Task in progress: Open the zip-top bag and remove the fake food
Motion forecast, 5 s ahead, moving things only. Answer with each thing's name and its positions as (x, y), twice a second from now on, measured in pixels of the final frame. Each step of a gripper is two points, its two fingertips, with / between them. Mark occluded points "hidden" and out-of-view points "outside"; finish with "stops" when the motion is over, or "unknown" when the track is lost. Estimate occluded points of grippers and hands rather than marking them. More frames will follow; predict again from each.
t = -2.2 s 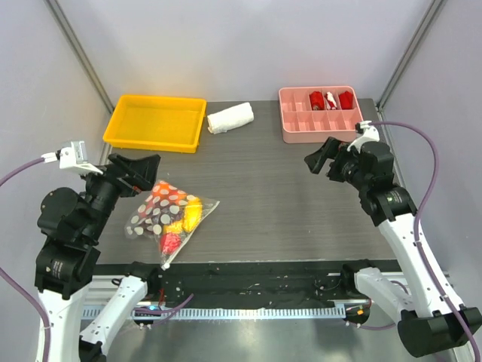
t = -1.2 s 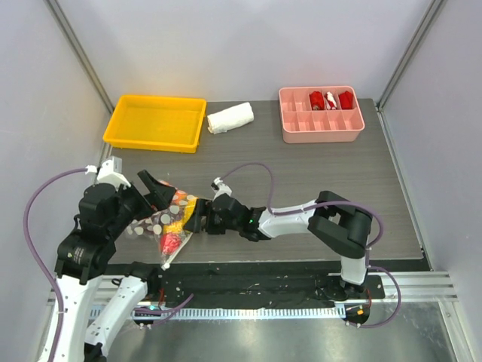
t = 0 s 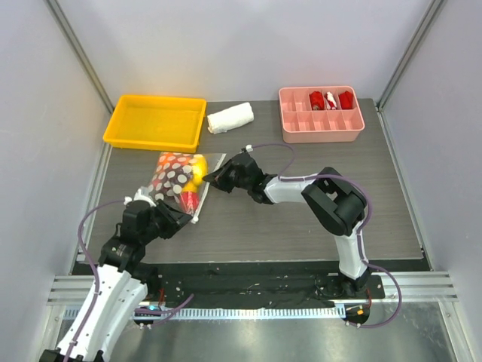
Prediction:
polka-dot zip-top bag: (185, 181) (181, 179) (178, 178) (178, 178) (178, 178) (184, 182) (193, 189) (194, 196) (194, 206) (191, 206) (191, 210)
yellow fake mango: (199, 169) (195, 167) (192, 164) (192, 164) (192, 164) (192, 174) (191, 172) (190, 180) (184, 191) (178, 195) (177, 209)
red fake apple: (189, 201) (188, 198) (188, 195) (188, 195) (188, 195) (191, 190) (204, 202) (208, 203) (210, 205) stops
purple fake grapes: (169, 183) (165, 186) (162, 189) hidden hidden (175, 190) (188, 202) (192, 207) (194, 215) (192, 216) (195, 219)
yellow fake lemon: (189, 186) (186, 184) (183, 181) hidden hidden hidden (206, 186) (203, 190) (199, 195) stops
orange fake tomato with green stem: (182, 161) hidden hidden (171, 160) (171, 160) hidden hidden hidden (178, 207) hidden hidden
fake orange: (167, 161) hidden hidden (155, 161) (155, 161) hidden hidden hidden (173, 210) hidden hidden
robot's left gripper: (187, 220)/(191, 216) (183, 214)/(193, 203) (180, 179)/(198, 175) (200, 169)/(215, 172) (203, 175)/(203, 175) (184, 161)/(184, 161) (192, 182)/(192, 182) (190, 181)/(190, 181) (186, 183)/(186, 183) (183, 196)/(183, 196) (182, 186)/(199, 181)
robot's right gripper: (205, 179)/(205, 179) (191, 170)/(197, 172) (232, 184)/(253, 186) (239, 215)/(258, 212) (230, 224)/(248, 218) (213, 227)/(230, 213) (217, 217)/(235, 201) (212, 223)/(229, 205) (203, 215)/(221, 195) (210, 208)/(212, 207) (211, 203)/(212, 201)

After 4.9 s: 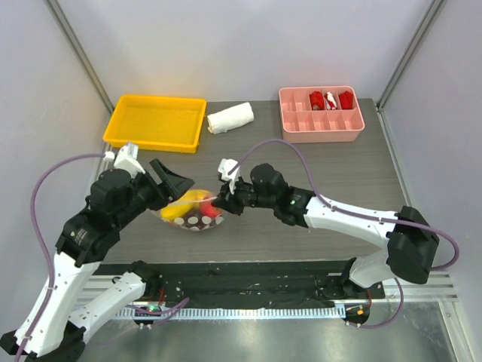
polka-dot zip-top bag: (191, 209) (192, 216) (191, 219) (188, 220) (188, 224) (188, 225) (189, 224) (194, 220) (207, 212) (214, 215) (214, 215)
yellow fake mango: (177, 208) (180, 215) (183, 221) (183, 224) (185, 228) (185, 229) (187, 229) (192, 225) (206, 216) (217, 219) (218, 220)
red fake apple: (211, 207) (214, 213) (216, 214) (214, 211) (215, 214) (213, 213) (214, 211) (215, 205) (221, 193) stops
purple fake grapes: (194, 219) (198, 223) (201, 225) (202, 226) (203, 230) (203, 230) (204, 228) (208, 223) (221, 213) (228, 212) (229, 213)
yellow fake lemon: (196, 198) hidden (179, 212) (178, 216) (181, 218) (191, 211) (191, 210) (193, 205) (199, 198) (203, 206) (203, 208)
orange fake tomato with green stem: hidden hidden hidden hidden (171, 228) (174, 225) (175, 225) (179, 223) (193, 222) (202, 231) (202, 231)
fake orange: hidden hidden hidden hidden hidden (169, 231) (169, 232) (174, 233) (190, 239) (203, 248) (202, 248)
robot's left gripper: (179, 188)/(194, 180) (200, 198)/(217, 202) (211, 202)/(213, 203) (206, 202)/(206, 202) (208, 204)/(208, 204) (213, 191)/(222, 194) (221, 192)/(221, 192) (206, 196)/(207, 196) (180, 231)/(181, 231) (178, 206)/(191, 204) (201, 197)/(206, 196)
robot's right gripper: (212, 204)/(213, 201) (217, 206)/(217, 204) (216, 207)/(216, 205) (228, 210)/(233, 199) (218, 200)/(220, 196) (217, 199)/(217, 199) (218, 200)/(218, 199) (224, 187)/(224, 187) (225, 173)/(225, 173) (221, 178)/(221, 178) (221, 180)/(221, 180)

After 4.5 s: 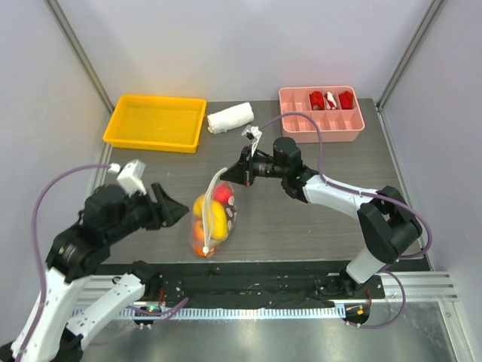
polka-dot zip-top bag: (214, 215) (214, 215) (214, 215) (215, 216) (217, 217) (217, 219) (216, 220) (213, 221) (227, 215) (249, 220) (249, 222)
yellow fake mango: (217, 219) (218, 220) (219, 221) (221, 222) (224, 222) (224, 224) (223, 225) (221, 225) (229, 217) (236, 219) (234, 220)
red fake apple: (222, 193) (223, 194) (224, 194) (226, 195) (228, 197) (228, 200) (227, 200) (227, 202) (227, 194) (241, 200) (239, 201)
purple fake grapes: (228, 212) (229, 213) (230, 214) (230, 214) hidden hidden hidden hidden (239, 208) hidden hidden
yellow fake lemon: (203, 206) (203, 208) (204, 210) (205, 211) (207, 211) (207, 212) (207, 212) (206, 212) (213, 215) hidden hidden
orange fake tomato with green stem: (202, 231) (202, 231) (202, 231) (204, 232) (209, 232) (208, 232) (207, 231) (201, 230) (224, 236) (255, 239) (254, 240)
fake orange: (203, 248) (202, 248) (202, 249) (202, 249) (203, 248) (203, 248) (202, 248) (197, 247) (232, 252) (273, 248) (272, 248)
robot's left gripper: (175, 210)/(189, 208) (201, 196)/(206, 196) (205, 212)/(210, 211) (217, 204)/(217, 204) (221, 200)/(221, 200) (219, 200)/(219, 200) (217, 201)/(217, 201) (216, 202)/(216, 202) (216, 202)/(216, 202) (204, 205)/(214, 201) (220, 208)/(223, 205)
robot's right gripper: (221, 177)/(221, 177) (221, 180)/(221, 180) (221, 180)/(221, 180) (228, 178)/(241, 176) (226, 201)/(244, 200) (222, 216)/(242, 213) (217, 220)/(236, 216) (228, 222)/(230, 222) (246, 200)/(246, 200) (237, 202)/(237, 201) (233, 201)/(233, 201)

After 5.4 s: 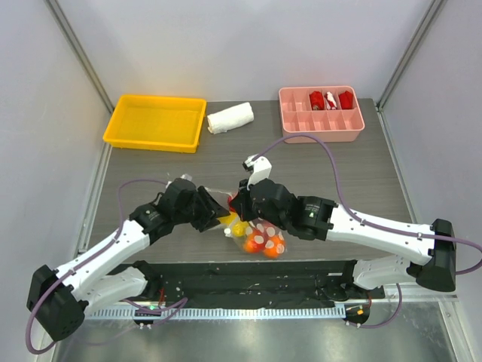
yellow fake mango: (233, 222) (235, 229) (234, 234) (235, 234) (220, 222) (186, 167) (180, 135) (182, 130) (184, 133) (188, 126) (188, 126)
red fake apple: (238, 203) (237, 206) (237, 210) (238, 209) (239, 210) (241, 212) (240, 214) (241, 215) (241, 215) (239, 213) (238, 211)
orange fake tomato with green stem: (255, 241) (260, 242) (262, 245) (268, 246) (271, 245) (273, 243) (274, 243) (275, 243) (274, 243) (272, 244) (269, 244)
fake orange: (274, 248) (280, 244) (281, 245) (286, 244) (287, 244) (288, 243) (289, 243) (290, 243) (290, 243) (287, 244) (285, 244)
robot's left gripper: (221, 221)/(229, 213) (227, 230)/(240, 219) (222, 239)/(236, 218) (233, 232)/(238, 225) (220, 218)/(230, 213) (175, 157)/(187, 150) (175, 123)/(187, 122) (179, 114)/(190, 116) (176, 126)/(193, 127) (175, 147)/(191, 138) (218, 207)/(223, 203)
robot's right gripper: (232, 203)/(232, 203) (231, 206)/(232, 206) (229, 220)/(229, 220) (235, 222)/(236, 221) (243, 223)/(243, 222) (254, 215)/(255, 214) (252, 217)/(252, 217) (253, 217)/(253, 217) (251, 216)/(251, 216) (246, 218)/(246, 218) (241, 218)/(242, 217)

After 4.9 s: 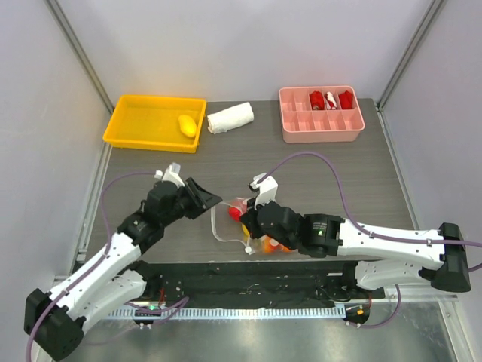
polka-dot zip-top bag: (251, 227) (252, 227) (260, 229) (262, 230) (258, 227) (257, 227) (259, 226) (260, 227) (260, 227) stops
red fake apple: (238, 211) (238, 210) hidden hidden (232, 207) (180, 167) hidden (169, 121) (170, 126) stops
fake orange: (285, 244) (285, 244) (283, 249) (282, 253) (284, 251) (285, 251) (288, 251) (289, 251) stops
robot's left gripper: (215, 202)/(220, 198) (231, 216)/(240, 212) (234, 211)/(250, 202) (242, 202)/(252, 198) (226, 206)/(237, 203) (170, 170)/(186, 167) (160, 122)/(172, 116) (163, 121)/(171, 113) (159, 134)/(173, 118) (196, 154)/(204, 147) (237, 212)/(241, 210)
robot's right gripper: (241, 218)/(242, 217) (240, 218)/(240, 218) (238, 219)/(239, 219) (239, 218)/(240, 218) (248, 215)/(248, 215) (251, 215)/(252, 214) stops

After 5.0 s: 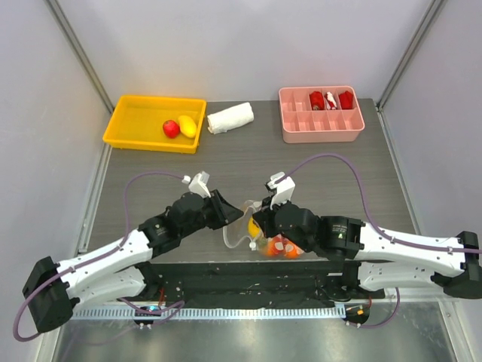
polka-dot zip-top bag: (263, 229) (262, 229) (262, 229) (267, 233) (271, 239) (271, 242) (255, 238) (243, 235) (250, 225) (255, 222) (252, 218)
purple fake grapes: hidden hidden hidden hidden hidden hidden (252, 230) (241, 219) (248, 213) (236, 200) (222, 173)
yellow fake lemon: (257, 227) (257, 228) (257, 228) (259, 231) hidden (261, 243) (243, 235) (224, 241) (233, 223) (240, 219) (246, 207)
orange fake tomato with green stem: (273, 246) (273, 246) (273, 246) (271, 250) (268, 255) (263, 258) (249, 259) (244, 256) (247, 242) (250, 238) (246, 232)
fake orange: (291, 250) (291, 250) (291, 250) (290, 257) (287, 266) (280, 272) (269, 269) (261, 261) (266, 253) (271, 248) (264, 248)
robot's left gripper: (238, 213)/(242, 212) (228, 216)/(236, 213) (241, 215)/(250, 212) (261, 220)/(267, 216) (267, 225)/(273, 221) (269, 226)/(269, 226) (252, 215)/(252, 215) (243, 199)/(243, 199) (250, 205)/(250, 205) (244, 174)/(244, 174) (191, 112)/(191, 112)
robot's right gripper: (254, 215)/(255, 215) (253, 215)/(253, 215) (251, 218)/(251, 218) (249, 219)/(249, 218) (249, 219)/(250, 219) (249, 218)/(250, 218) (256, 213)/(256, 213) (261, 210)/(261, 210) (271, 199)/(271, 199) (276, 198)/(277, 198) (283, 202)/(283, 202)

